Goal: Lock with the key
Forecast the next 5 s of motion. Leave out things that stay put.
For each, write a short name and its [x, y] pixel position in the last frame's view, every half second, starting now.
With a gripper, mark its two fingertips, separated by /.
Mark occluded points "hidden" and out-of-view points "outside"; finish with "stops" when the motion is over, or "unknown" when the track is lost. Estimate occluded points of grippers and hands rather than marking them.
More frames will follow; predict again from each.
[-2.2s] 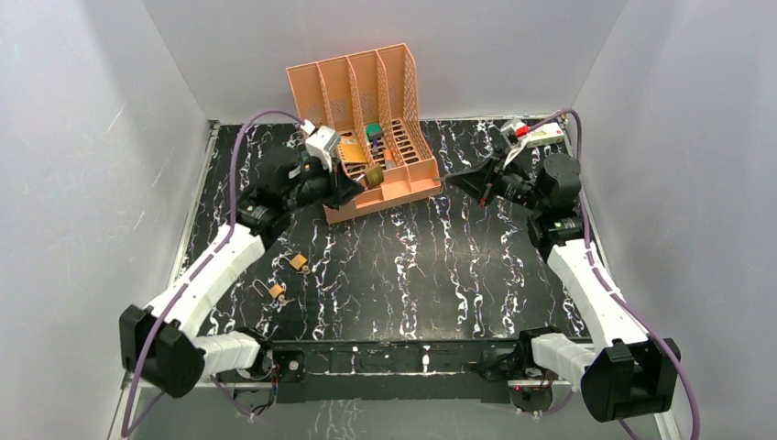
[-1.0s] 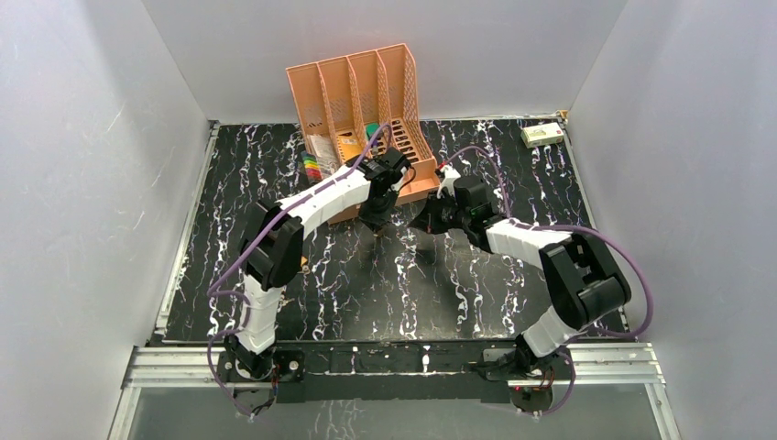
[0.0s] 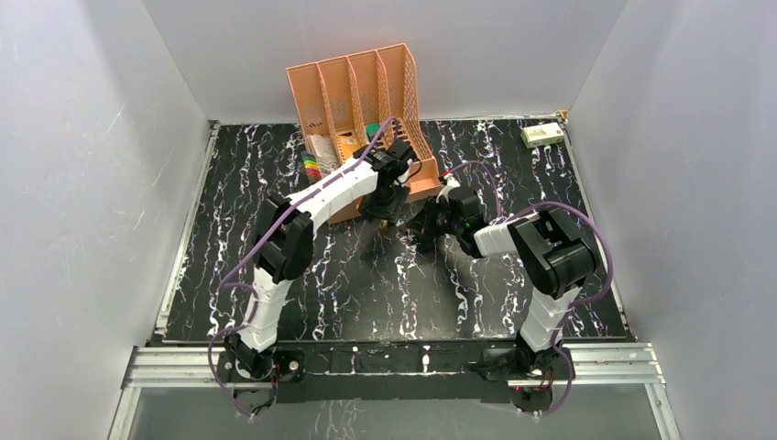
brass padlock: hidden [297, 261] [297, 261] [297, 261] hidden hidden hidden hidden [341, 239] [349, 233] [359, 229]
robot's left gripper: [370, 220]/[386, 226] [326, 187]/[361, 191] [264, 232]/[294, 214] [239, 234]/[260, 206] [239, 239]/[258, 210] [240, 238]/[258, 209] [240, 238]/[258, 208] [242, 239]/[259, 210] [267, 224]/[280, 201] [325, 212]/[332, 209] [339, 216]/[345, 216]
robot's right gripper: [406, 224]/[407, 224] [404, 225]/[417, 226] [342, 226]/[367, 207] [306, 259]/[324, 236] [291, 269]/[306, 249] [291, 264]/[305, 249] [292, 267]/[305, 252] [297, 266]/[306, 256] [326, 270]/[332, 258] [354, 230]/[360, 219] [362, 239]/[367, 228]

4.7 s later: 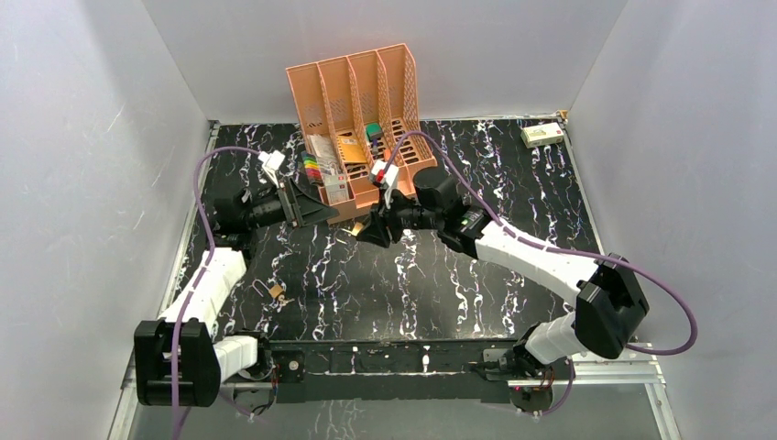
brass padlock: [356, 228] [362, 230] [364, 226] [366, 224] [367, 223] [369, 221] [369, 207] [369, 198] [368, 200] [368, 202] [377, 201]
robot's left gripper: [332, 211]/[338, 211] [343, 219]/[348, 219] [352, 225]/[354, 225] [354, 227]/[355, 228] [357, 231]/[357, 231] [358, 222]/[358, 222] [358, 206]/[358, 207] [357, 199]/[358, 200] [356, 201]/[356, 202] [355, 202]/[355, 203] [354, 191]/[356, 214]
robot's right gripper: [356, 235]/[361, 224] [362, 237]/[368, 226] [364, 233]/[370, 222] [367, 230]/[373, 219] [369, 231]/[375, 220] [372, 230]/[384, 205] [382, 222]/[393, 191] [377, 224]/[381, 190] [369, 221]/[372, 197] [366, 213]/[366, 199] [367, 204]/[367, 203]

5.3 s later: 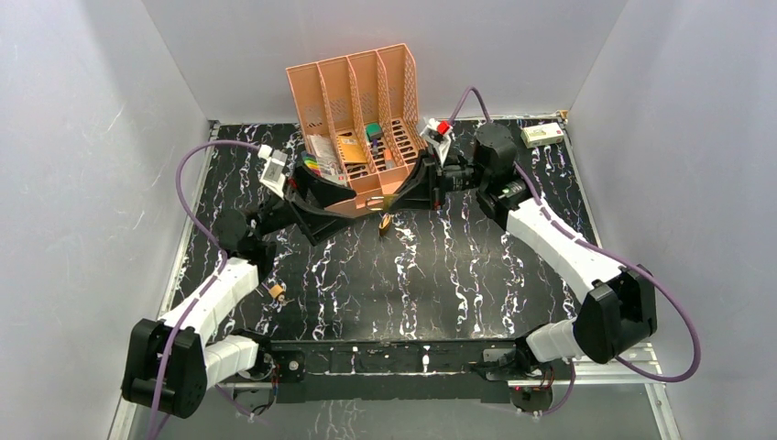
brass padlock: [384, 201] [388, 216] [388, 216] [388, 216] [389, 216] [390, 215] [390, 215] [390, 217] [393, 214] [399, 210] [399, 210]
robot's left gripper: [356, 192]/[356, 218] [367, 209]/[363, 219] [378, 216]/[373, 222] [379, 220]/[375, 225] [378, 217]/[378, 218] [380, 217]/[380, 217] [384, 217]/[383, 218] [386, 222]/[385, 223] [389, 216]/[388, 217] stops
robot's right gripper: [386, 205]/[386, 204] [393, 217]/[393, 216] [393, 216]/[392, 215] [393, 216]/[392, 215] [393, 216]/[392, 215] [393, 216]/[392, 215] [392, 217]/[391, 216] [390, 220]/[390, 220] [387, 226]/[381, 213] [406, 214]/[402, 197] [408, 211]/[407, 199]

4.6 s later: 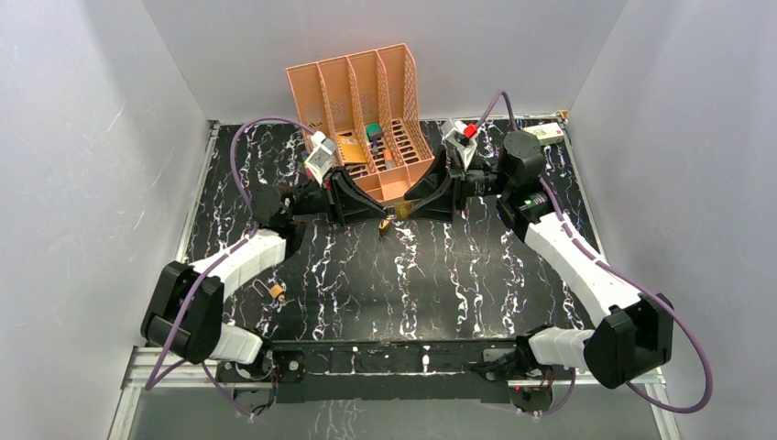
brass padlock: [399, 210] [398, 210] [398, 211] [383, 208] [371, 208] [365, 222] [363, 244] [365, 251] stops
robot's left gripper: [388, 212]/[388, 213] [387, 211]/[387, 213] [385, 212]/[385, 214] [368, 210]/[368, 211] [358, 207]/[359, 208] [353, 213]/[354, 214] [352, 225]/[354, 225] [360, 251]/[361, 251] [366, 248]/[368, 249] [367, 246]/[368, 246] [366, 242]/[368, 243]
robot's right gripper: [406, 214]/[403, 197] [408, 210]/[407, 199] [411, 202]/[411, 202] [416, 199]/[416, 199] [418, 198]/[418, 198] [408, 214]/[408, 214] [385, 242]/[385, 242] [390, 252]/[390, 252] [394, 248]/[397, 247] [391, 246]/[400, 242] [398, 244]/[407, 241]

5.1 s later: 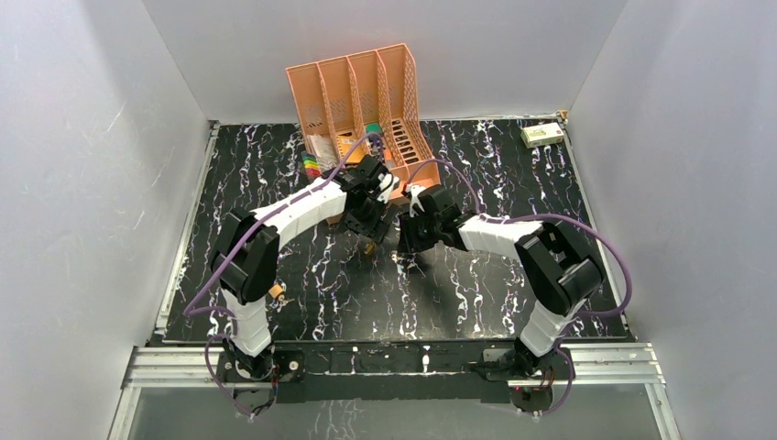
long-shackle brass padlock: [272, 289] [272, 289] [272, 289] [272, 289] [272, 289] [272, 289] [277, 280] [287, 241] [302, 212] [313, 201] [317, 198]
robot's left gripper: [359, 233]/[380, 244] [319, 209]/[349, 210] [269, 252]/[298, 229] [268, 314]/[288, 285] [268, 305]/[280, 285] [272, 302]/[279, 291] [279, 291]/[285, 284] [289, 239]/[293, 231] [312, 211]/[316, 203] [317, 204]/[320, 196] [319, 200]/[321, 192]
robot's right gripper: [398, 249]/[406, 247] [393, 251]/[399, 249] [390, 259]/[395, 257] [392, 246]/[400, 241] [398, 241]/[407, 235] [401, 241]/[410, 235] [400, 242]/[409, 236] [374, 249]/[382, 240] [330, 248]/[338, 236] [317, 217]/[330, 205] [310, 207]/[323, 197]

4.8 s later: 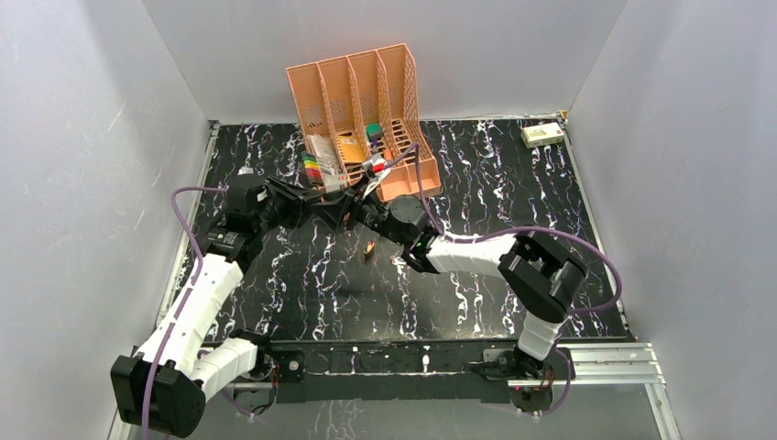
long-shackle brass padlock: [317, 198] [319, 198] [320, 197] [325, 187] [348, 184] [362, 213] [367, 230] [374, 231] [380, 228] [387, 225] [392, 222]
robot's left gripper: [319, 201]/[321, 193] [319, 199]/[321, 191] [320, 198]/[322, 190] [317, 203]/[330, 173] [298, 170]/[326, 165] [340, 196]/[360, 206] [349, 221]/[351, 257] [361, 229]/[362, 260] [360, 234]/[361, 254] [363, 237]/[364, 244] [371, 232]/[371, 234]
robot's right gripper: [310, 205]/[323, 194] [310, 204]/[321, 195] [313, 195]/[315, 194] [328, 192]/[329, 191] [362, 182]/[362, 182] [369, 218]/[369, 217] [375, 232]/[375, 231] [382, 231]/[382, 231] [387, 230]/[387, 230] [388, 230]/[388, 229] [393, 227]/[393, 226]

